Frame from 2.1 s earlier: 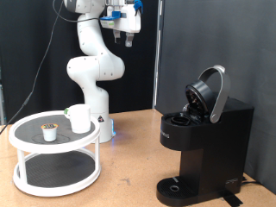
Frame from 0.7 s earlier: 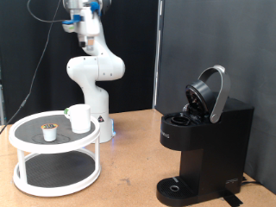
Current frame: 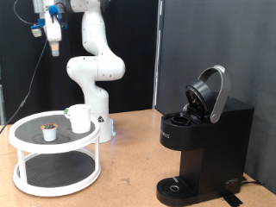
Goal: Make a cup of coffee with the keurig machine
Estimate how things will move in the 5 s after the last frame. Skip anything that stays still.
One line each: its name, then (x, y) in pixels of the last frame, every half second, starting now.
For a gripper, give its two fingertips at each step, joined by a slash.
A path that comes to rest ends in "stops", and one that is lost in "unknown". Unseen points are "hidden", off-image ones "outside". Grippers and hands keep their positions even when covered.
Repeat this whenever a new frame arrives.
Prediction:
gripper: (53, 52)/(55, 55) (51, 57)/(53, 61) (51, 79)/(55, 83) (50, 87)/(55, 92) (49, 94)/(53, 99) (47, 107)/(50, 113) (46, 116)/(49, 122) (47, 122)/(51, 129) (48, 125)/(52, 131) (49, 126)/(52, 132) (50, 125)/(52, 129)

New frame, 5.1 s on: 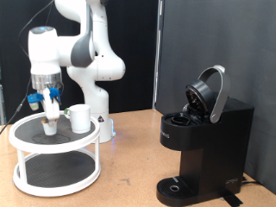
white coffee pod with orange-rimmed lid: (50, 126) (51, 115) (70, 108) (90, 100) (119, 86) (132, 77) (148, 69) (161, 65) (164, 71) (169, 87) (173, 99)
gripper: (50, 122)/(52, 126) (50, 110)/(52, 114) (74, 100)/(76, 102) (88, 95)/(90, 97) (115, 82)/(117, 83) (129, 74)/(131, 74) (146, 62)/(149, 62) (158, 60)/(162, 60) (159, 67)/(164, 67) (166, 83)/(171, 84) (169, 94)/(174, 96)

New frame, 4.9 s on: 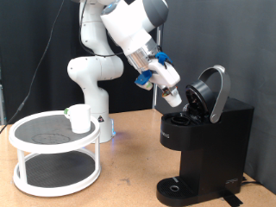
white coffee pod with orange-rimmed lid: (172, 97) (174, 106) (176, 112) (178, 115) (180, 118) (180, 121) stops
gripper: (169, 92)/(174, 94) (171, 101)/(176, 103) (172, 107)/(177, 110) (173, 109)/(179, 112) (171, 114)/(179, 119) (172, 105)/(183, 110) (170, 93)/(180, 96) (169, 87)/(178, 89) (169, 63)/(178, 61) (172, 55)/(182, 53) (196, 49)/(208, 46)

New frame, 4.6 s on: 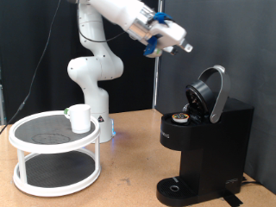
black coffee machine lid with silver handle: (207, 95) (207, 95) (207, 95) (207, 95) (207, 95) (207, 95) (207, 95) (207, 95) (204, 95) (200, 96) (196, 99)
gripper: (177, 54)/(187, 52) (200, 48)/(213, 46) (210, 45)/(223, 43) (229, 43)/(244, 42) (234, 48)/(250, 48) (232, 58)/(240, 59) (231, 64)/(231, 64) (225, 69)/(225, 69) (218, 66)/(218, 66) (208, 66)/(208, 66) (192, 70)/(192, 70)

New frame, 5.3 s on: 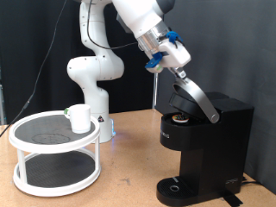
black coffee machine lid with silver handle: (194, 101) (191, 107) (189, 112) stops
gripper: (182, 77)/(182, 77) (168, 91)/(168, 91) (161, 111)/(161, 111) (162, 114)/(162, 114) (161, 111)/(161, 111) (161, 99)/(161, 99) (154, 98)/(154, 98) (145, 96)/(145, 96) (130, 92)/(130, 92) (113, 85)/(113, 85) (104, 82)/(104, 82)

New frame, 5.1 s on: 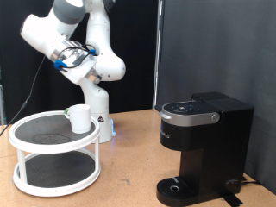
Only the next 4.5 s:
gripper: (100, 81)/(100, 81) (81, 78)/(81, 78) (70, 78)/(70, 78) (70, 90)/(67, 92) (70, 96)/(61, 100) (70, 105)/(59, 110) (71, 112)/(60, 118) (71, 116)/(64, 120) (69, 117)/(68, 118) (70, 116)/(70, 116)

